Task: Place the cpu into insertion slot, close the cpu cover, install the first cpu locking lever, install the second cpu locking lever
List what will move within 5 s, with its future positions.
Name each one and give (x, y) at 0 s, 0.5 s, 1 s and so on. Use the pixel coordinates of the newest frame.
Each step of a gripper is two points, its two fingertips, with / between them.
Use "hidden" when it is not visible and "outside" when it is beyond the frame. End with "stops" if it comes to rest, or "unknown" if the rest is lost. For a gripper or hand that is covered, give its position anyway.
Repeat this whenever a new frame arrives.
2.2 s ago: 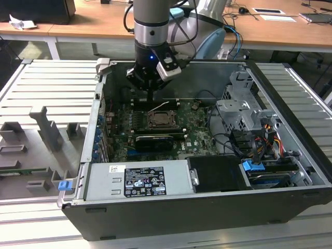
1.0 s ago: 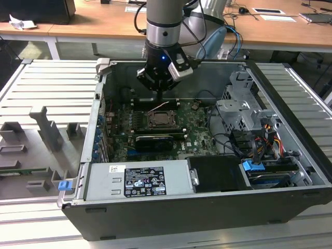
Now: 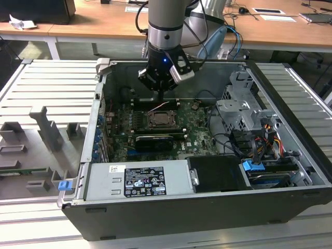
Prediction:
gripper: (160, 101)/(160, 101) (160, 102)/(159, 102) (160, 102)/(159, 102) (160, 103)/(159, 103) (159, 104)/(159, 104) (160, 105)/(160, 105) (162, 105)/(161, 105) stops

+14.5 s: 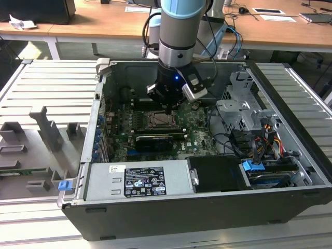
gripper: (168, 114)/(167, 114) (168, 113)/(168, 113) (168, 114)/(168, 114) (168, 116)/(168, 116) (169, 117)/(168, 117) (169, 119)/(169, 119) (169, 120)/(169, 120) (169, 122)/(169, 122) (167, 124)/(166, 124) (160, 124)/(159, 124) (158, 124)/(157, 124)

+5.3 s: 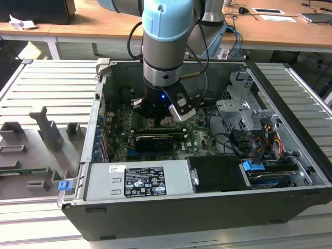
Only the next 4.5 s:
gripper: (157, 125)/(157, 125) (155, 126)/(155, 126) (153, 127)/(152, 127) (150, 127)/(150, 127) (150, 128)/(149, 128) (148, 129)/(148, 129) (147, 129)/(147, 129) (147, 128)/(146, 128) (145, 128)/(145, 128) (145, 125)/(145, 125)

